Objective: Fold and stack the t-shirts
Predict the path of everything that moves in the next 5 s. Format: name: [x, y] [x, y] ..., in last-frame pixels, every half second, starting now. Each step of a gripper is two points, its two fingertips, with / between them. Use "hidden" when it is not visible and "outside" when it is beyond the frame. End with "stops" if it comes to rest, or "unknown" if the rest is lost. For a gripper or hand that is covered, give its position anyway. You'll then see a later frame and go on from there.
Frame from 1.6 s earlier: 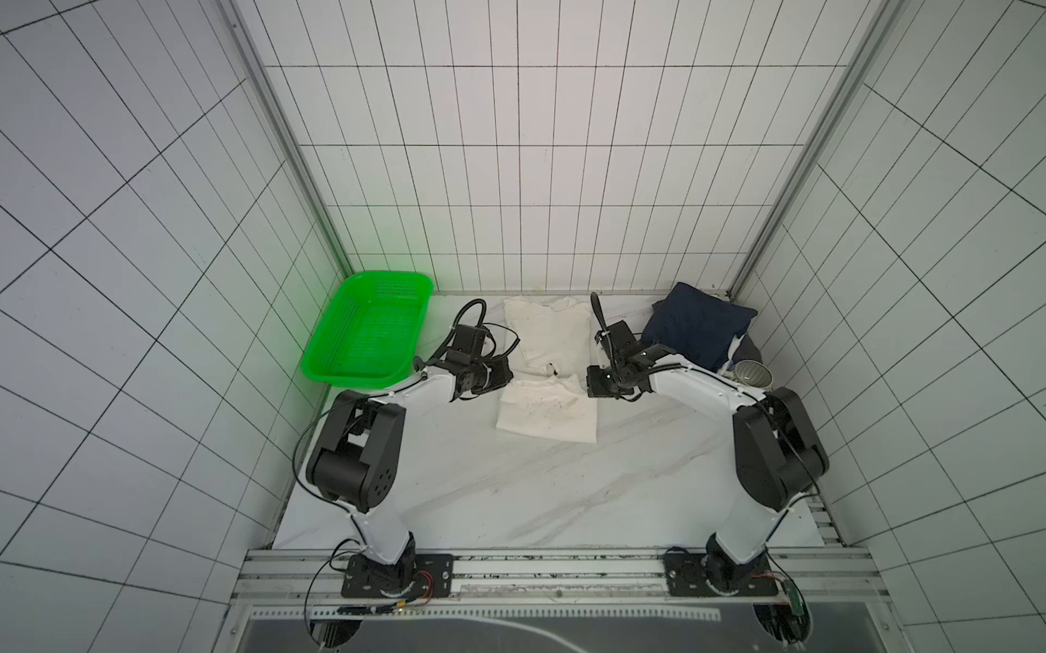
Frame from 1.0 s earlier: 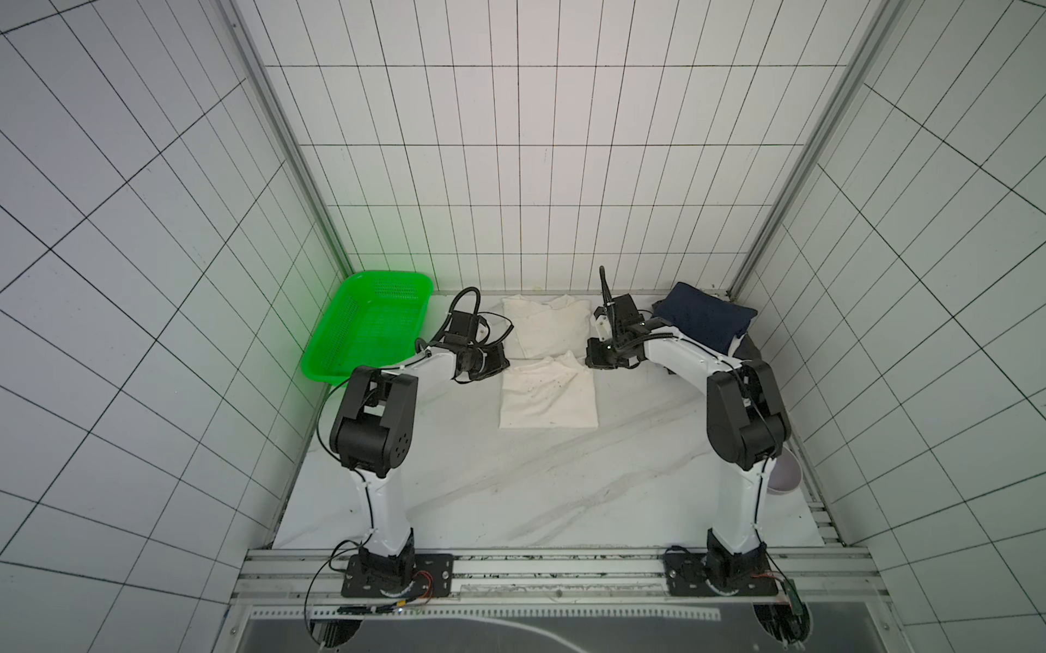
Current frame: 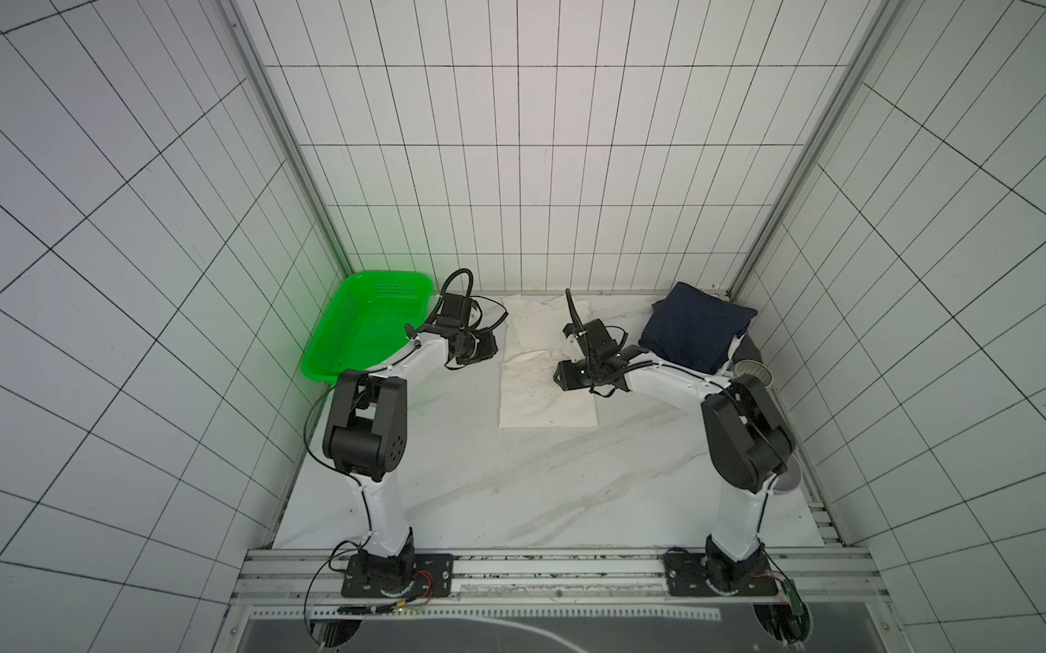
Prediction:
white t-shirt: [547, 364] [547, 363] [547, 362] [547, 362] [547, 362] [547, 365] [545, 378] [542, 392] [543, 395] [533, 389] [531, 388]
robot's left gripper: [493, 350]/[498, 349] [496, 368]/[500, 367] [515, 362]/[519, 362] [496, 405]/[506, 403] [500, 427]/[514, 424] [510, 420]/[514, 419] [507, 428]/[507, 428] [501, 402]/[502, 402] [495, 377]/[495, 377] [465, 359]/[484, 350] [461, 371]/[490, 360]
robot's right gripper: [555, 373]/[566, 371] [552, 348]/[563, 347] [560, 349]/[572, 348] [577, 395]/[589, 394] [577, 420]/[593, 420] [583, 418]/[592, 417] [592, 419]/[592, 419] [598, 401]/[599, 401] [585, 365]/[585, 365] [572, 349]/[589, 349] [542, 361]/[556, 358]

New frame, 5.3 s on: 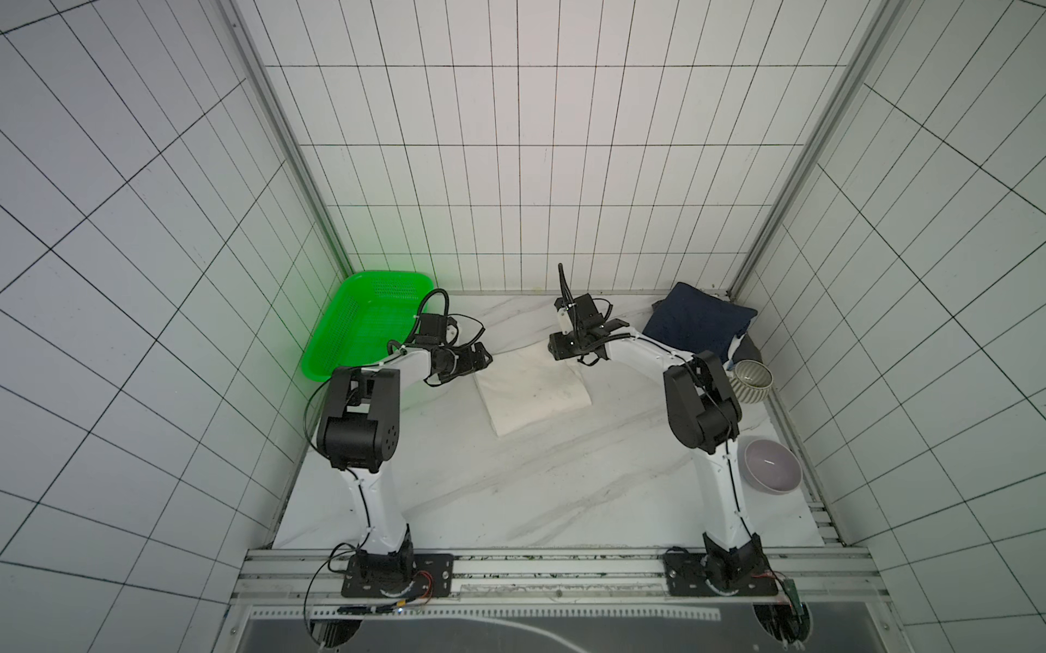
robot's left gripper: [463, 370]/[492, 360] [478, 368]/[491, 363] [484, 363]/[490, 360] [489, 357]/[491, 356] [506, 366]/[510, 365] [501, 361]/[506, 360] [494, 355]/[501, 353] [493, 357]/[500, 354] [490, 358]/[502, 354] [474, 342]/[493, 338] [505, 355]/[523, 354]
robot's right gripper: [547, 346]/[561, 343] [537, 346]/[549, 342] [538, 339]/[552, 335] [545, 329]/[545, 329] [572, 343]/[572, 343] [573, 355]/[574, 355] [562, 331]/[575, 329] [546, 346]/[556, 343] [545, 343]/[568, 337] [555, 383]/[576, 378] [562, 393]/[586, 390]

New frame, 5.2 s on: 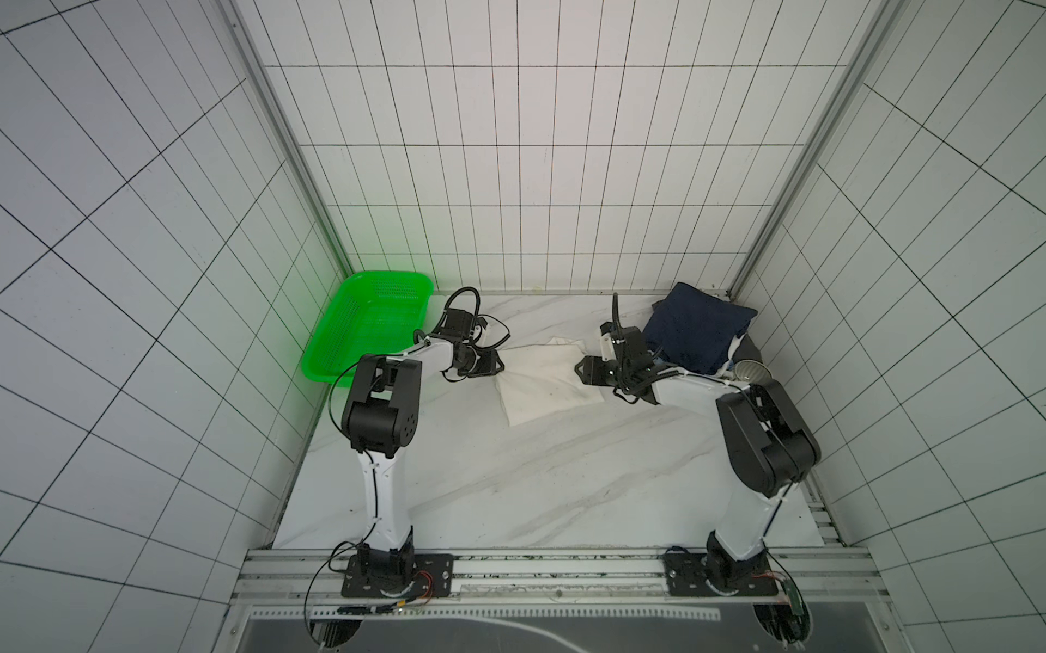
white t-shirt: [546, 380] [546, 379] [544, 379] [541, 377] [541, 373] [546, 374] [581, 398] stops
robot's left gripper: [493, 370]/[505, 368] [491, 369]/[503, 367] [488, 369]/[499, 367] [476, 366]/[492, 363] [481, 353]/[500, 350] [485, 369]/[502, 368] [554, 449]/[572, 451] [482, 387]/[510, 382] [457, 397]/[487, 387] [450, 399]/[482, 390] [447, 399]/[480, 391]
robot's right gripper: [574, 369]/[591, 370] [567, 347]/[574, 347] [564, 341]/[575, 339] [573, 324]/[595, 322] [546, 350]/[563, 348] [544, 340]/[573, 336] [587, 372]/[619, 374] [555, 411]/[587, 403] [538, 414]/[569, 401] [525, 394]/[557, 380] [536, 398]/[553, 392]

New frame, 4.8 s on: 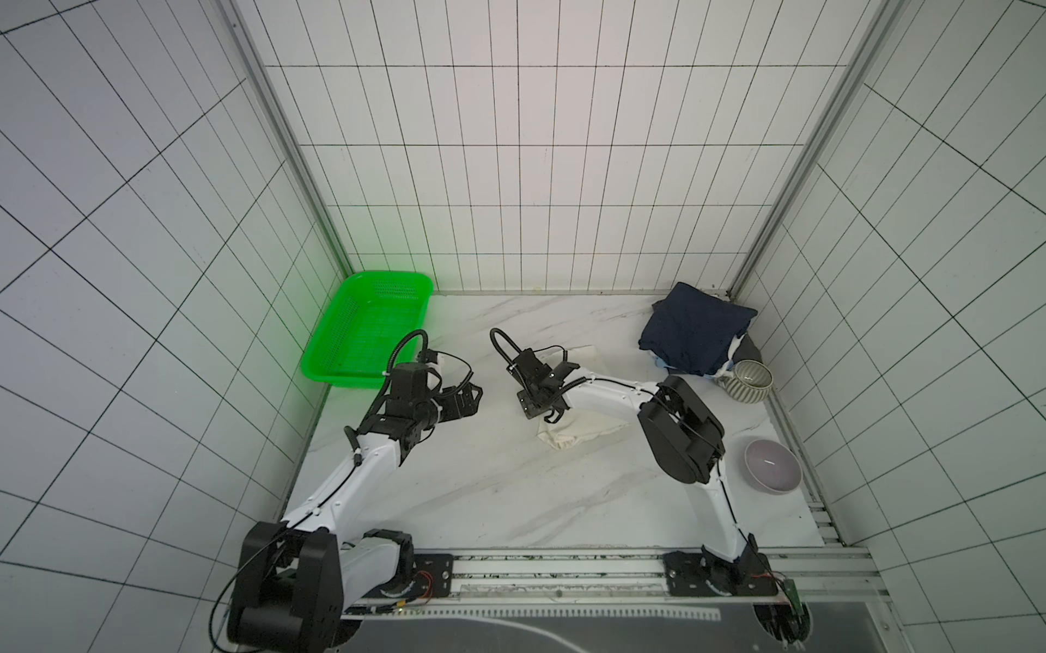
white t-shirt: [574, 398] [575, 398] [590, 390] [608, 367] [669, 331] [716, 302] [725, 299] [721, 301] [698, 304] [686, 311] [683, 312]
robot's left gripper: [447, 399]/[480, 391] [448, 398]/[481, 390] [448, 398]/[480, 390] [459, 395]/[488, 387] [468, 390]/[495, 382] [467, 392]/[494, 385] [469, 398]/[495, 390] stops
robot's right gripper: [526, 401]/[553, 389] [544, 399]/[555, 395] [575, 372]/[578, 371] [599, 346]/[601, 346] [699, 313]/[702, 314] [721, 261]/[724, 261] [783, 244]/[786, 245] [683, 298]/[686, 298] [692, 274]/[694, 274] [681, 289]/[683, 289] [668, 293]/[692, 295]

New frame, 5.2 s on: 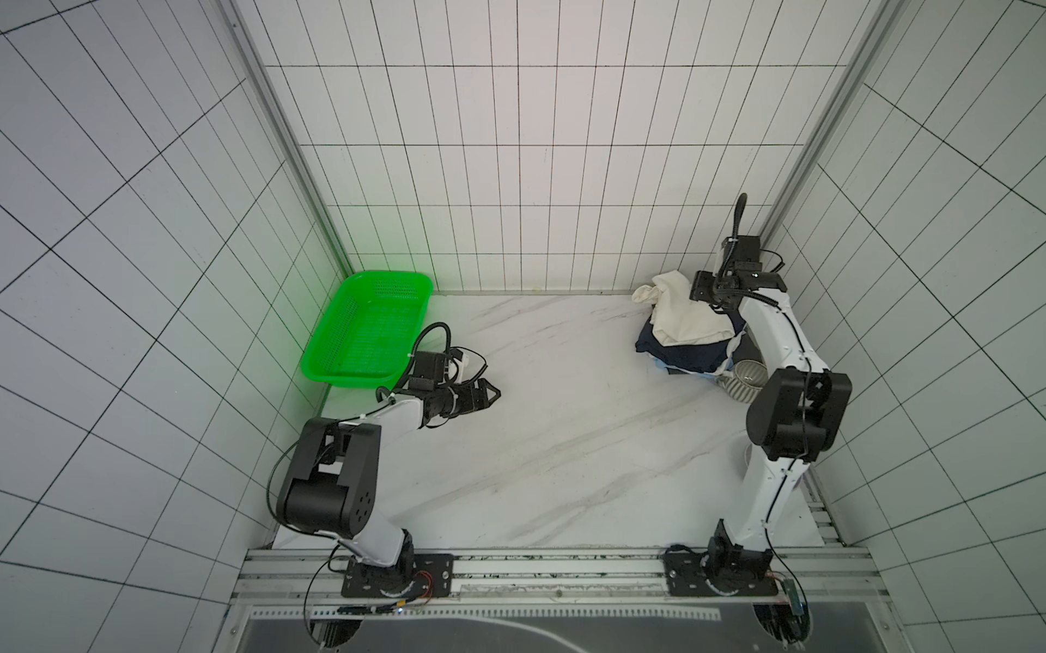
robot's left gripper: [475, 402]/[499, 394] [475, 402]/[499, 395] [475, 402]/[499, 395] [474, 403]/[498, 395] [474, 403]/[497, 395] [474, 404]/[497, 397] [474, 404]/[497, 396] [474, 404]/[497, 397] [416, 371]/[452, 358] [392, 388]/[431, 381] [405, 372]/[444, 369]
robot's right gripper: [695, 286]/[719, 290] [710, 319]/[730, 324] [718, 315]/[733, 319] [720, 319]/[722, 319] [746, 318]/[747, 318] [739, 323]/[754, 329] [682, 314]/[702, 318] [685, 291]/[716, 294] [684, 350]/[725, 354] [674, 373]/[714, 374] [681, 373]/[721, 377]

